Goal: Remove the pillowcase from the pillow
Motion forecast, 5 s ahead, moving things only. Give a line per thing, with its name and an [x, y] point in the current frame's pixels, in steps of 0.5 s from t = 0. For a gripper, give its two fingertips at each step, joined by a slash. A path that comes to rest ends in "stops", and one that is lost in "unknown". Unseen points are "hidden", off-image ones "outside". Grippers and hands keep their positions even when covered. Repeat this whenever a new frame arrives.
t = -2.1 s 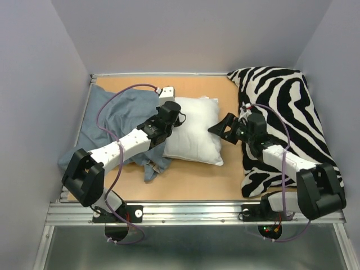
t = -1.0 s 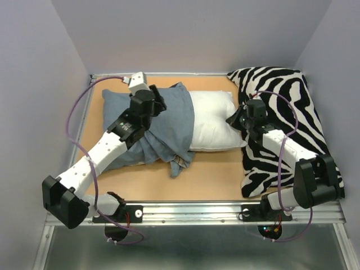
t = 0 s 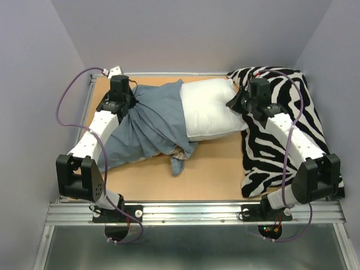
white pillow: [180, 117] [189, 108] [198, 103] [204, 99] [204, 99] [204, 98] [200, 92] [191, 94] [191, 103] [204, 97] [212, 95]
blue-grey pillowcase: [148, 125] [149, 124] [150, 123] [151, 123] [151, 122] [152, 120] [143, 113] [121, 112] [130, 114] [131, 110] [129, 109]
robot's left gripper: [130, 99]/[130, 99] [103, 97]/[103, 97] [106, 98]/[109, 96] [117, 114]/[132, 103] [151, 145]/[165, 136] [157, 137]/[157, 137] [95, 126]/[95, 126] [60, 105]/[60, 105] [73, 97]/[73, 97] [75, 104]/[75, 104] [71, 104]/[71, 104]
robot's right gripper: [229, 103]/[230, 103] [245, 54]/[245, 54] [247, 74]/[247, 74] [253, 78]/[254, 79] [253, 79]/[253, 79] [254, 78]/[254, 79] [255, 69]/[256, 69] [258, 72]/[259, 73] [243, 96]/[244, 97] [275, 72]/[276, 73] [283, 76]/[284, 77]

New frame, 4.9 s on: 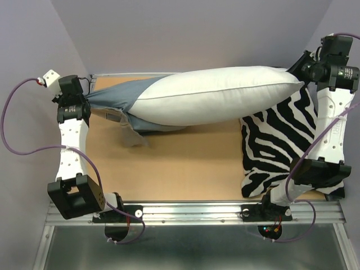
white pillow: [213, 96] [211, 92] [218, 91] [236, 102] [236, 104] [230, 106] [229, 107] [253, 111] [202, 94] [180, 121] [181, 124]
blue-grey pillowcase: [129, 109] [130, 109] [132, 110] [133, 123] [134, 126] [125, 123] stops
robot's left gripper: [71, 103]/[71, 103] [67, 106]/[67, 106] [76, 113]/[76, 113] [69, 120]/[69, 120] [72, 118]/[83, 106] [127, 115]/[142, 106] [178, 138]/[180, 138] [208, 143]/[208, 143] [155, 104]/[155, 104] [132, 119]/[139, 117] [120, 106]/[141, 98]
robot's right gripper: [284, 76]/[285, 76] [262, 86]/[263, 86] [290, 57]/[291, 58] [292, 60]/[293, 61] [277, 52]/[278, 53] [273, 57]/[274, 58] [272, 61]/[273, 61] [281, 57]/[282, 57] [251, 64]/[252, 65] [223, 103]/[237, 107] [233, 87]/[251, 92]

